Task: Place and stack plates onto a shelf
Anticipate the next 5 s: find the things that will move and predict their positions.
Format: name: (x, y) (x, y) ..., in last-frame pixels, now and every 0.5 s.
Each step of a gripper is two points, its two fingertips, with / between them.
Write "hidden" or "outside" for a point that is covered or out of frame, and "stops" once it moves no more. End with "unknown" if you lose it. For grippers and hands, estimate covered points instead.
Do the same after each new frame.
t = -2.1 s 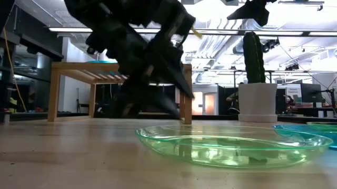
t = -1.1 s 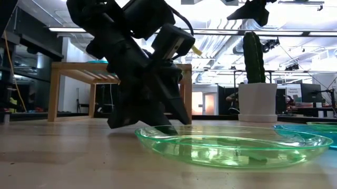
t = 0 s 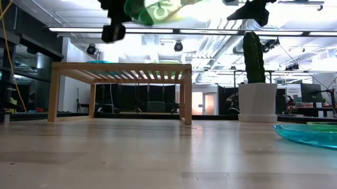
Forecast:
green transparent plate: (165, 7) (161, 36) (166, 49) (167, 60) (165, 63) stops
robot's left gripper: (152, 25)/(152, 25) (143, 43)/(143, 43) (154, 55)/(154, 55) (150, 59)/(150, 59) (148, 62)/(149, 60) (146, 62)/(150, 58) (144, 47)/(149, 42) outside outside outside outside
robot's right gripper: (226, 3)/(228, 18) (225, 4)/(227, 19) (225, 4)/(227, 19) (225, 4)/(227, 19) (225, 4)/(227, 19) (225, 4)/(227, 19) (224, 4)/(227, 19) outside/(224, 14) outside/(223, 12) outside/(281, 27) outside

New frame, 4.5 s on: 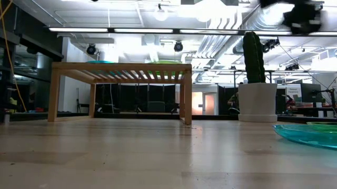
blue transparent plate: (326, 136) (326, 136) (326, 136) (324, 136) (321, 136) (320, 136) (319, 136) (318, 136) (319, 132) (321, 127) (298, 138)
robot's right gripper: outside/(281, 27) outside outside outside outside outside outside outside outside outside (312, 80)/(312, 80)

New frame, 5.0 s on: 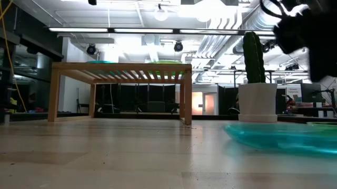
blue transparent plate: (298, 138) (297, 139) (296, 140) (296, 140) (296, 140) (283, 138) (254, 93) (215, 29) (173, 10) (133, 23) (109, 49)
robot's right gripper: (312, 80)/(312, 80) outside outside outside outside outside (297, 81)/(297, 81) (252, 41)/(252, 41) (197, 6)/(197, 6) (158, 24)/(158, 24) (127, 49)/(127, 49)

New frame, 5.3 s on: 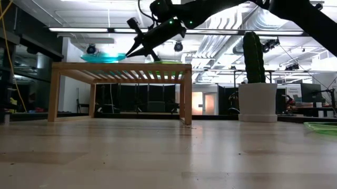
blue transparent plate: (103, 57) (110, 62) (105, 63) stops
robot's right gripper: (127, 55)/(127, 55) (127, 56)/(131, 62) (143, 34)/(150, 44) (197, 1)/(201, 19) (253, 30)/(262, 45) outside outside outside outside outside (320, 121)/outside

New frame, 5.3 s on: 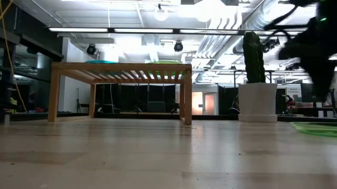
green transparent plate: (329, 130) (329, 130) (321, 130) (299, 129) (280, 129) (265, 108) (234, 57) (199, 14) (177, 31) (167, 57) (168, 60)
robot's right gripper: (323, 102)/outside outside outside (326, 125)/outside (302, 126)/(320, 135) (309, 133)/(310, 133) (289, 74)/(289, 74) (224, 30)/(224, 30) (193, 38)/(193, 38) (187, 57)/(187, 57) (189, 59)/(189, 59)

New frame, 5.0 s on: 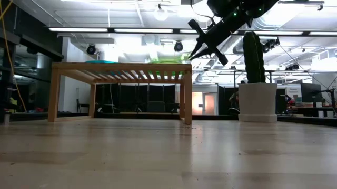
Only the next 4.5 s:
robot's right gripper: (189, 59)/(189, 59) (183, 52)/(189, 59) (198, 32)/(204, 42) (233, 10)/(236, 24) outside/(332, 44) outside outside outside outside outside

